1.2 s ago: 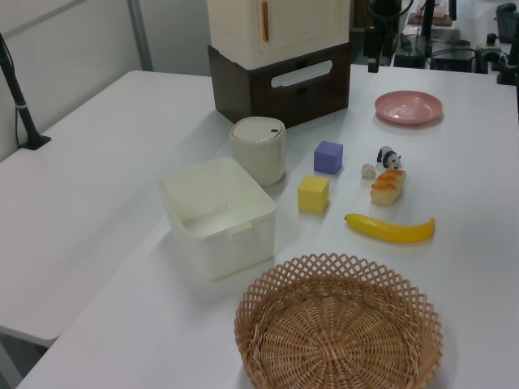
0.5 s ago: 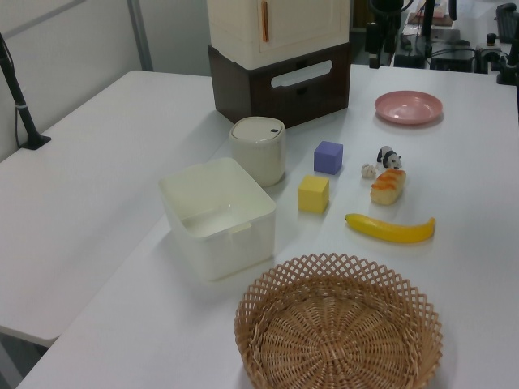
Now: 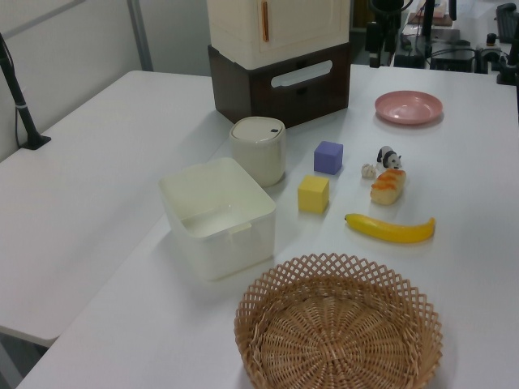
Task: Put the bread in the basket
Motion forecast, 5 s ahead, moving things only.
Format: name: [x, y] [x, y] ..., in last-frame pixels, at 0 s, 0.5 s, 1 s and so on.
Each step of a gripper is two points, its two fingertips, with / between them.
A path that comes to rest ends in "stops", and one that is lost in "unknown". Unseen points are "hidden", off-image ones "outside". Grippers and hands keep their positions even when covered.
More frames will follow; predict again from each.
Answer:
toy bread loaf: [388, 186] [388, 186] [388, 186] [388, 186] [388, 186] [388, 186] [388, 186] [388, 186] [384, 185] [380, 170] [369, 169]
gripper: [390, 52]/[376, 68] [390, 52]/[376, 68] [389, 54]/[376, 69] [395, 60]/[383, 76] [405, 84]/[399, 102] [396, 119]/[411, 137] [387, 152]/[411, 167] [378, 172]/[405, 186] [381, 179]/[397, 187] [383, 166]/[397, 174] [371, 148]/[376, 158]

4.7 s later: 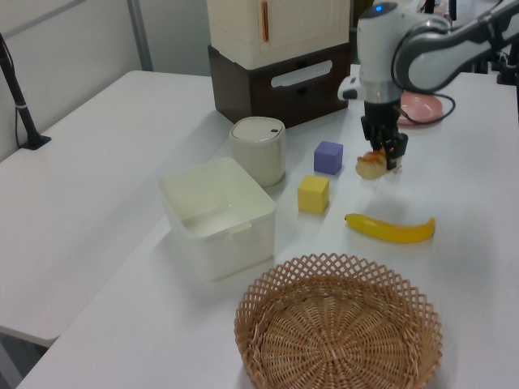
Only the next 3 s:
toy bread loaf: [378, 164] [365, 172] [370, 213] [373, 296] [383, 356] [388, 361] [388, 361]
gripper: [379, 158]/[391, 167] [368, 155]/[370, 166] [376, 201]/[379, 218] [380, 272]/[390, 295] [371, 267]/[387, 303] [336, 165]/[335, 188] [368, 94]/[362, 110]

